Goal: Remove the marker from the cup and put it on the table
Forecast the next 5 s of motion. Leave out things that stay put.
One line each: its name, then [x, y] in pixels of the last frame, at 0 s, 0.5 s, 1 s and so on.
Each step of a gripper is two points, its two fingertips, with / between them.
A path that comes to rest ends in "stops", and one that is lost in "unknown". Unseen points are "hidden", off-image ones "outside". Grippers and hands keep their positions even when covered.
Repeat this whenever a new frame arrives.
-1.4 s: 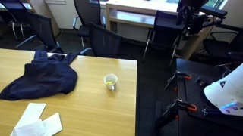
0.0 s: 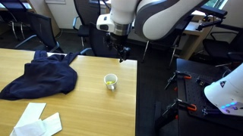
yellow marker: [110, 83] [110, 83] [110, 83] [110, 83] [110, 83] [110, 83] [110, 83] [107, 80] [101, 86] [98, 96] [95, 102]
gripper: [109, 51]/[120, 61] [100, 63]/[112, 70] [101, 65]/[114, 71] [107, 75]/[118, 76] [108, 78]/[116, 79] [107, 81]/[114, 81] [107, 83]/[113, 83] [106, 82]/[109, 82] [101, 82]/[103, 82] [97, 95]/[100, 95] [92, 99]/[95, 98]

